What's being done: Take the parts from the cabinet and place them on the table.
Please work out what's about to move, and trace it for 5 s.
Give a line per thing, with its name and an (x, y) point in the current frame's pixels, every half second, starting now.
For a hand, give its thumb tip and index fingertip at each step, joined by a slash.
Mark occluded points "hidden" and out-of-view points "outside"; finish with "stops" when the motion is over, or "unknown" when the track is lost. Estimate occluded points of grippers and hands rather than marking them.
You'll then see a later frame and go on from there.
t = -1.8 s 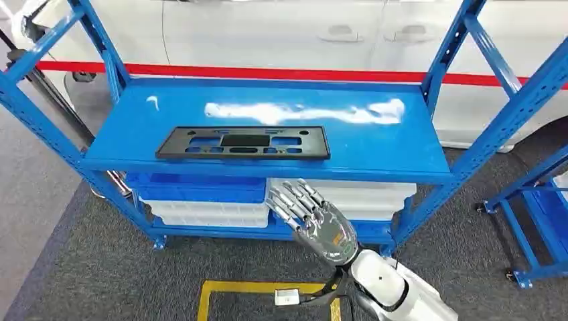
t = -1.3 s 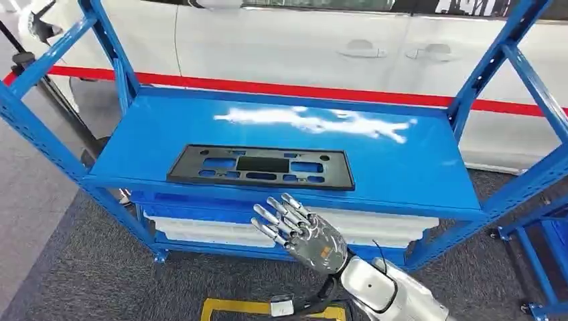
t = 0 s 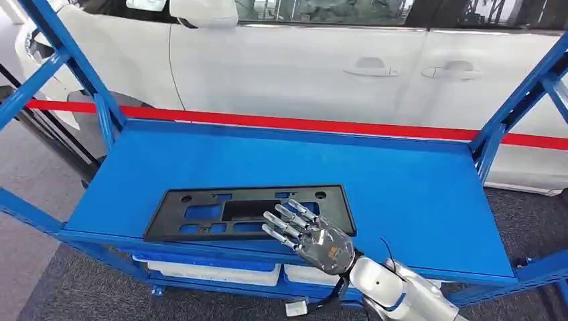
black license plate holder: (252, 213) (259, 200) (264, 195) (272, 190) (267, 188) (265, 189) (262, 190) (265, 192) (264, 196) (260, 199) (266, 199)
right robot hand: (293, 251)/(263, 227) (300, 248)/(272, 223) (311, 245)/(285, 217) (315, 243)/(289, 214) (297, 229)/(267, 188) (303, 229)/(274, 189) (310, 228)/(283, 189) (313, 225)/(288, 186) (310, 224)/(284, 185) (306, 223)/(280, 189) (301, 218)/(280, 195)

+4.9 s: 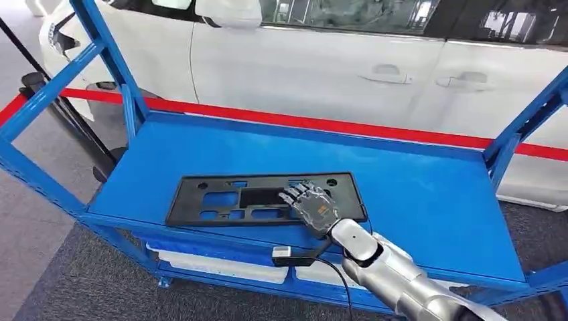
black license plate holder: (267, 199) (262, 199) (300, 194) (354, 192) (408, 191) (423, 187) (410, 192) (390, 200) (386, 204) (384, 219) (383, 235)
right robot hand: (303, 219)/(280, 194) (296, 215)/(280, 200) (314, 228)/(306, 208) (335, 253)/(341, 226) (357, 278)/(377, 244) (369, 267)/(388, 259) (366, 270)/(387, 262) (359, 276)/(382, 262) (360, 283)/(382, 269) (361, 289)/(383, 276) (362, 300)/(384, 286)

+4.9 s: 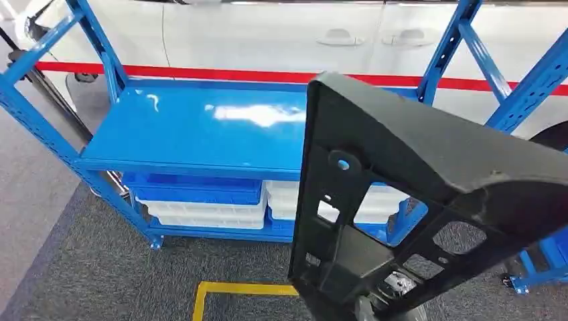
black license plate holder: (384, 232) (380, 244) (382, 237) (384, 247) (388, 256) (395, 262) (397, 263) (393, 259) (389, 254) (372, 254) (353, 255)
right robot hand: (362, 300)/(384, 286) (360, 302)/(385, 290) (359, 301)/(382, 286) (364, 311)/(388, 293) (371, 320)/(396, 300) (382, 320)/(409, 305) (384, 320)/(410, 307) (379, 319)/(405, 304) (375, 317)/(400, 300) (367, 318)/(390, 300) (357, 319)/(378, 302)

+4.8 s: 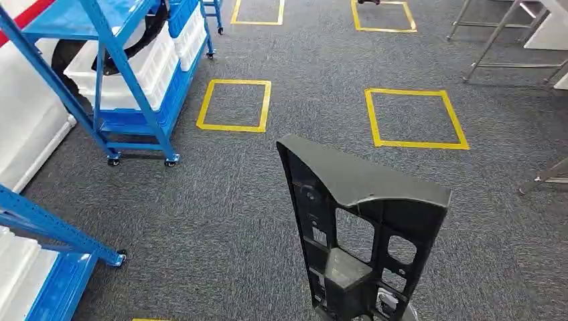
black license plate holder: (357, 255) (348, 255) (345, 255) (343, 255) (344, 255) (343, 254) (339, 252) (330, 251) (320, 256) stops
right robot hand: (360, 319)/(382, 301) (353, 319)/(374, 302) (351, 319)/(371, 302) (350, 318)/(370, 302) (351, 317)/(371, 300) (351, 315)/(370, 295) (346, 312)/(365, 292) (341, 311)/(359, 291) (338, 312)/(352, 290) stops

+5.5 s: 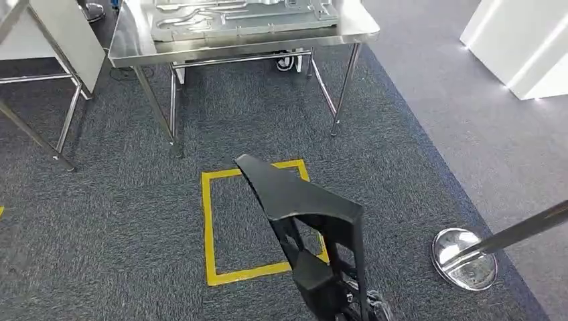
black license plate holder: (317, 254) (311, 256) (308, 256) (310, 248) (313, 240) (316, 223) (318, 193) (320, 163) (302, 156) (296, 151) (311, 157)
right robot hand: (341, 314)/(350, 291) (339, 314)/(350, 291) (338, 313)/(350, 290) (342, 305)/(351, 280) (346, 296)/(352, 271) (349, 277)/(355, 252) (351, 242)/(358, 218) (353, 206)/(361, 184) (333, 185)/(334, 164) (324, 168)/(316, 148) (335, 170)/(327, 151)

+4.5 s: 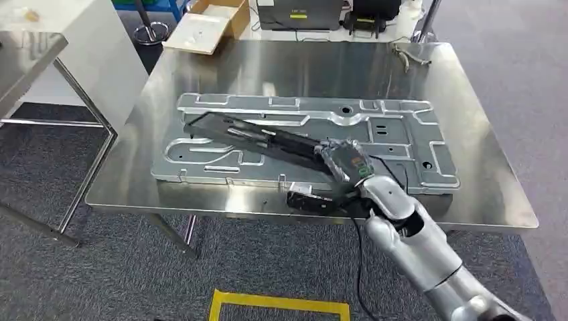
black license plate holder: (296, 151) (311, 157) (309, 163) (313, 167) (313, 165) (312, 159) (311, 152) (315, 136) (308, 130) (301, 121) (302, 107)
right robot hand: (324, 168)/(316, 148) (335, 170)/(327, 151) (337, 177)/(327, 152) (338, 188)/(331, 159) (331, 194)/(332, 162) (329, 197)/(330, 161) (332, 201)/(328, 162) (327, 202)/(326, 161) (310, 206)/(306, 151) (307, 225)/(305, 162) (318, 254)/(323, 189)

